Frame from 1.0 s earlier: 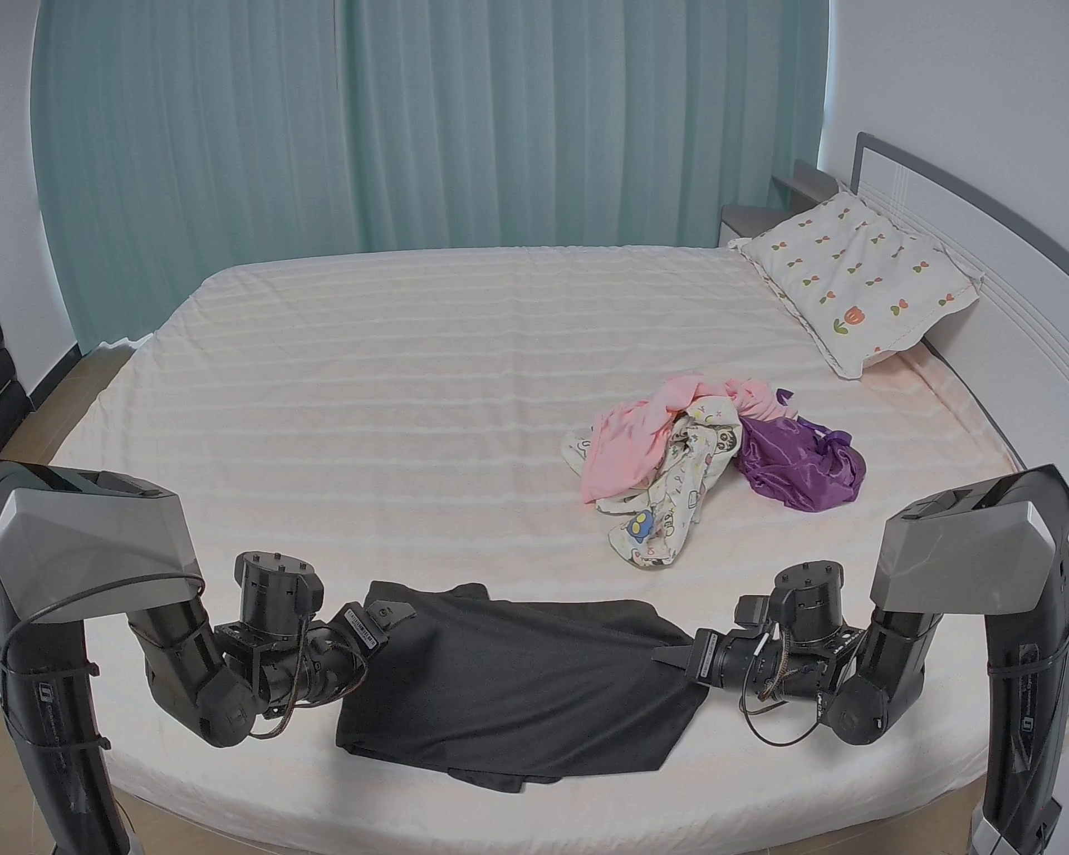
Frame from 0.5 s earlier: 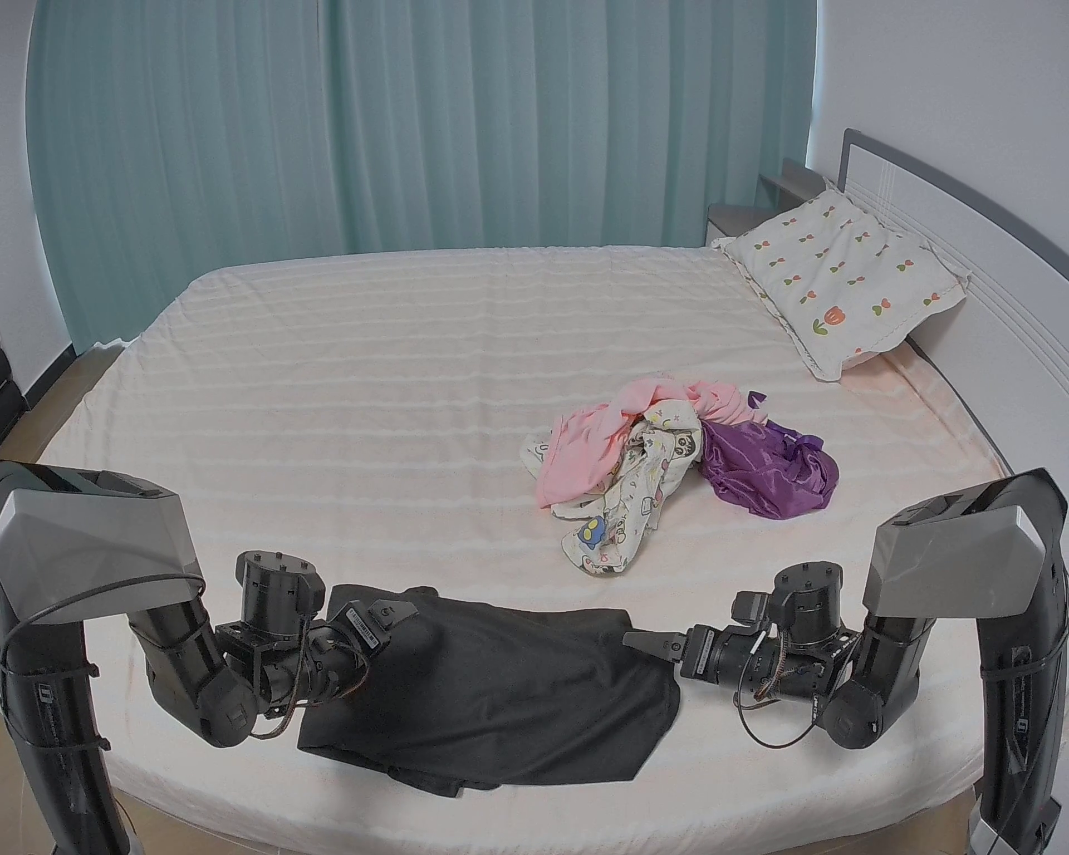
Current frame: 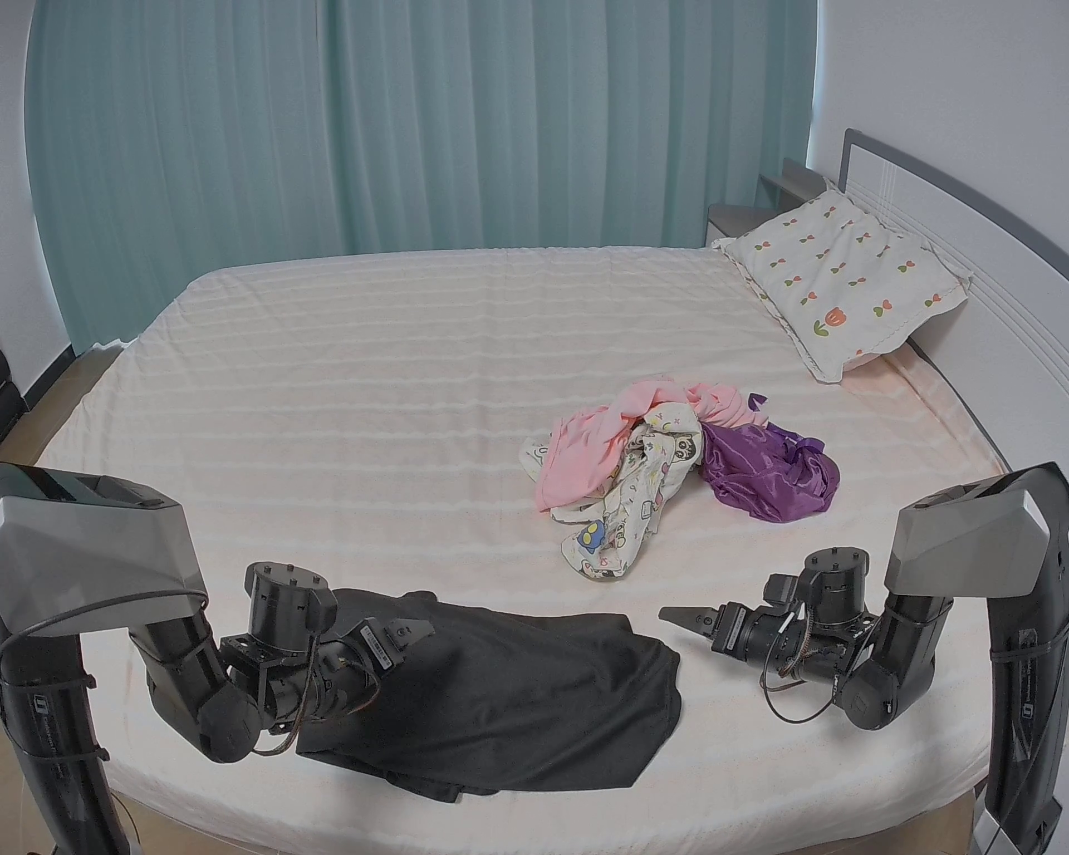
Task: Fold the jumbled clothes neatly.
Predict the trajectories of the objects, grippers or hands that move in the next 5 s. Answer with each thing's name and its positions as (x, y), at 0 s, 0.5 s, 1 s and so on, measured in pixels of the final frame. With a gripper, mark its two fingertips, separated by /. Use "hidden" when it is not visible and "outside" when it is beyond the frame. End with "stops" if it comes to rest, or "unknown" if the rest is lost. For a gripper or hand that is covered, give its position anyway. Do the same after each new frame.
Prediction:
robot's left gripper: (371, 671)/(427, 628) (386, 705)/(455, 675) (403, 745)/(483, 717) (405, 747)/(480, 708) (403, 747)/(477, 708) (377, 732)/(444, 686) (371, 724)/(436, 676) stops
robot's right gripper: (665, 610)/(709, 631) (669, 612)/(714, 634) (668, 615)/(712, 637) (664, 618)/(709, 639) (650, 634)/(696, 652) (625, 717)/(678, 714) (663, 748)/(667, 747) (676, 768)/(680, 766) (644, 698)/(696, 689) (624, 639)/(672, 649) (640, 632)/(643, 633)

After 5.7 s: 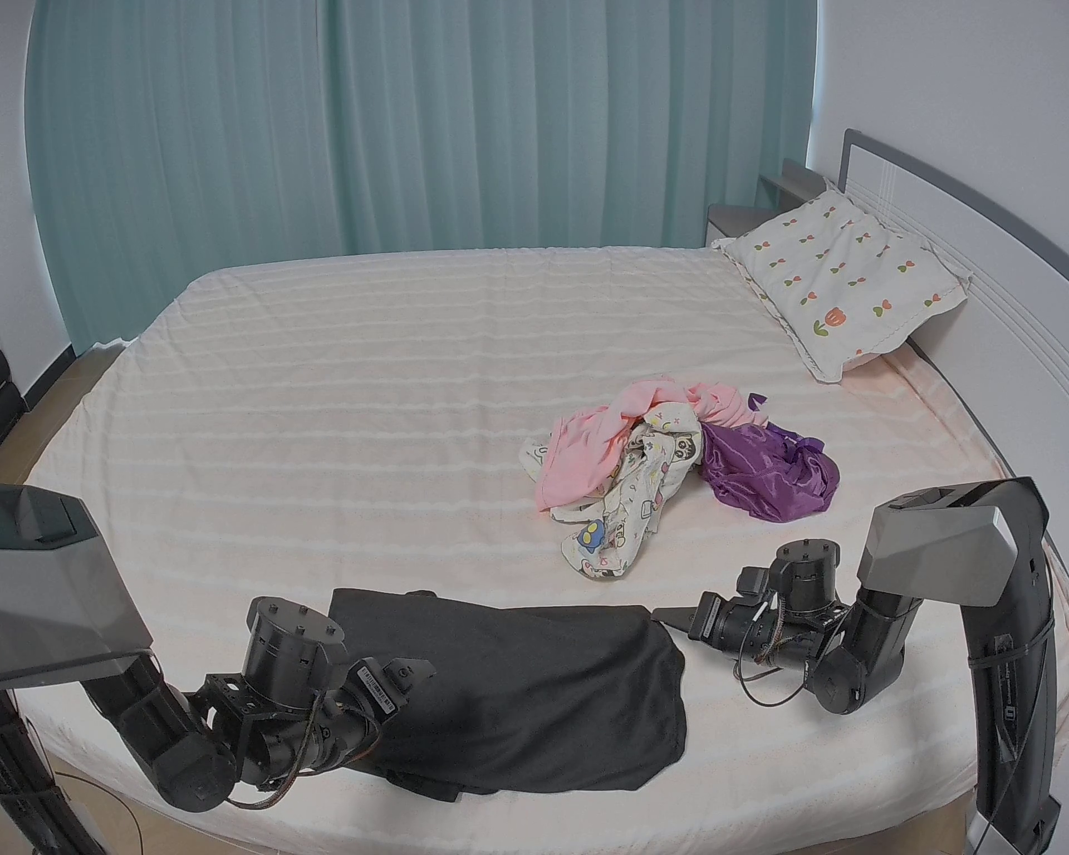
robot's left gripper: (365, 718)/(428, 669) (340, 690)/(404, 643) (200, 622)/(263, 585) (53, 628)/(99, 609) outside/(12, 650) outside/(54, 693) (36, 700)/(112, 741) (60, 715)/(137, 763) stops
robot's right gripper: (657, 611)/(667, 617) (689, 548)/(732, 578) (815, 519)/(860, 540) (956, 581)/(993, 576) (990, 704)/(1035, 670) (1000, 716)/(1053, 674) (1015, 702)/outside (1021, 695)/outside (1008, 712)/(1068, 676) (1002, 722)/(1060, 681) (1004, 720)/(1060, 681)

